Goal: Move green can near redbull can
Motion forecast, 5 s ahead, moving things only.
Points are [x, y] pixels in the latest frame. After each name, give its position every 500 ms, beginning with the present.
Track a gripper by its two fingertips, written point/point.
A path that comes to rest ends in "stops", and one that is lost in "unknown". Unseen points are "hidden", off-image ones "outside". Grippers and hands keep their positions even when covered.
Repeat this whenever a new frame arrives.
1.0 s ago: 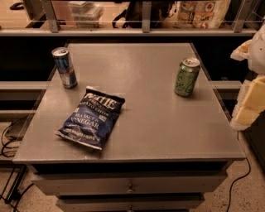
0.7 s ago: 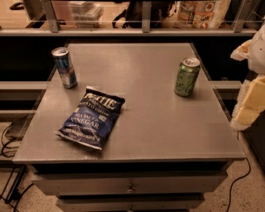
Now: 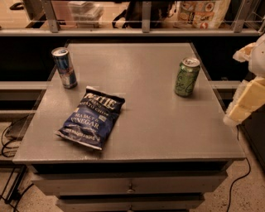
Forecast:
green soda can: [187, 77] [187, 77] [187, 77] [187, 77] [187, 77] [182, 83] [178, 81] [174, 79] [170, 77] [157, 75] [139, 65]
robot gripper with yellow fingers: [229, 122]/[235, 57] [214, 110]/[227, 50] [198, 101]/[211, 47] [190, 100]/[200, 51] [182, 97]/[188, 56] [177, 88]/[178, 66] [173, 86]/[172, 64] [169, 84]/[166, 61] [164, 82]/[161, 58] [152, 79]/[149, 56] [134, 69]/[132, 47]

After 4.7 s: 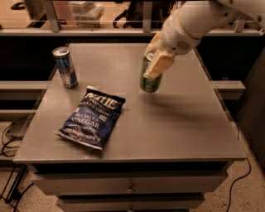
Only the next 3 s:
green soda can: [152, 72] [132, 62] [117, 57] [105, 54] [96, 59] [91, 65] [90, 69]
robot gripper with yellow fingers: [147, 76]/[145, 54] [127, 66]/[126, 44] [113, 61]/[111, 38] [102, 58]/[98, 35] [93, 63]/[89, 39] [88, 69]/[84, 46] [87, 72]/[83, 51]

